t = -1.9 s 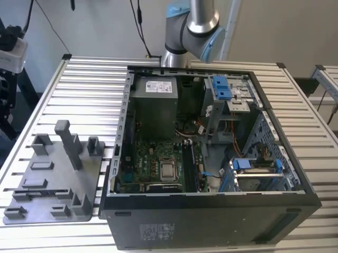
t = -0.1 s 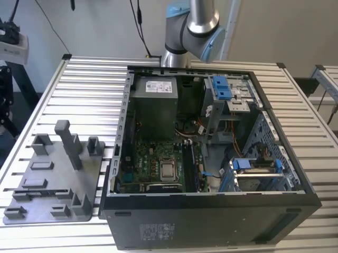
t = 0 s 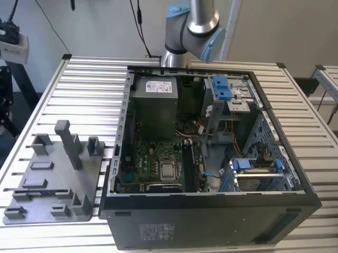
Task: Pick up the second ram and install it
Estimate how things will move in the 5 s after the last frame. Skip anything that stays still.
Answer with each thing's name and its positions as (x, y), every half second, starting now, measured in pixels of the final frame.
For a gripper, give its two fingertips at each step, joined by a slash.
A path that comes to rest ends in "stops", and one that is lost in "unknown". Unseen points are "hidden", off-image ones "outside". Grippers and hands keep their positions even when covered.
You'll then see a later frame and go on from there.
black robot gripper: (18, 134)/(16, 138) (18, 134)/(16, 137) (17, 134)/(16, 137) (18, 134)/(15, 138) (19, 132)/(13, 142) (20, 128)/(10, 146) (21, 128)/(10, 147) (21, 129)/(11, 148) (23, 132)/(13, 152) (24, 135)/(14, 156) (26, 139)/(16, 159)

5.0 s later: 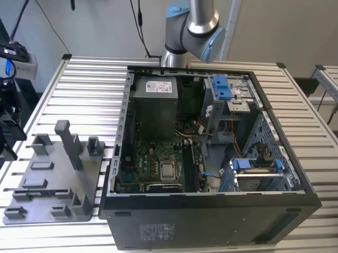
black robot gripper: (26, 139)/(16, 159) (27, 142)/(17, 162) (29, 145)/(19, 165) (31, 147)/(21, 167) (32, 149)/(23, 169) (34, 152)/(25, 172) (36, 155)/(27, 175) (37, 158)/(29, 178) (39, 160)/(30, 180) (40, 162)/(32, 182) (41, 164)/(33, 184)

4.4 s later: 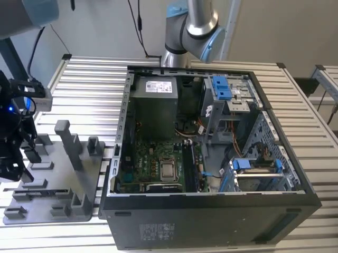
black robot gripper: (40, 161)/(32, 181) (41, 164)/(33, 183) (42, 166)/(34, 186) (43, 169)/(36, 188) (44, 171)/(37, 190) (45, 173)/(38, 192) (46, 176)/(39, 194) (47, 177)/(40, 195) (47, 179)/(41, 197) (48, 180)/(42, 199) (48, 182)/(42, 200)

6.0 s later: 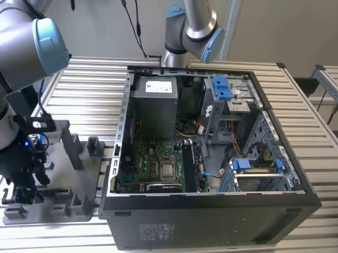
black robot gripper: (49, 183)/(43, 202) (48, 185)/(43, 200) (48, 188)/(44, 198) (47, 191)/(45, 196) (46, 192)/(45, 194) (46, 191)/(45, 194) (46, 191)/(45, 193) (46, 191)/(45, 193) (46, 191)/(45, 193) (45, 189)/(44, 192) (44, 187)/(43, 190)

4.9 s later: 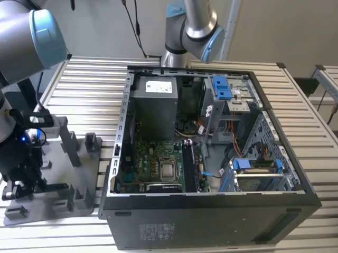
dark RAM stick: (40, 189) (39, 187) (38, 185) (37, 183) (35, 181) (34, 179) (33, 177) (32, 175) (31, 173) (29, 170) (27, 168)
black robot gripper: (44, 188)/(43, 190) (43, 186)/(42, 189) (41, 183)/(40, 187) (40, 181)/(39, 184) (39, 179)/(37, 182) (37, 177)/(36, 181) (36, 176)/(35, 179) (34, 174)/(33, 177) (33, 172)/(32, 175) (31, 170)/(30, 173) (30, 168)/(29, 171)

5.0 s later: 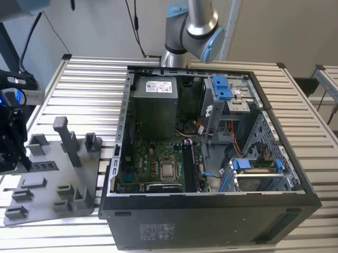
dark RAM stick: (27, 168) (26, 165) (24, 161) (22, 158) (20, 156) (19, 155) (18, 154) (17, 152) (16, 149) (16, 146) (15, 143)
black robot gripper: (30, 168)/(29, 171) (27, 165)/(26, 168) (25, 161)/(24, 165) (23, 158)/(22, 161) (21, 156)/(20, 160) (20, 155)/(19, 158) (19, 154)/(18, 157) (18, 152)/(17, 155) (16, 149)/(15, 152) (14, 146)/(13, 149) (12, 143)/(11, 146)

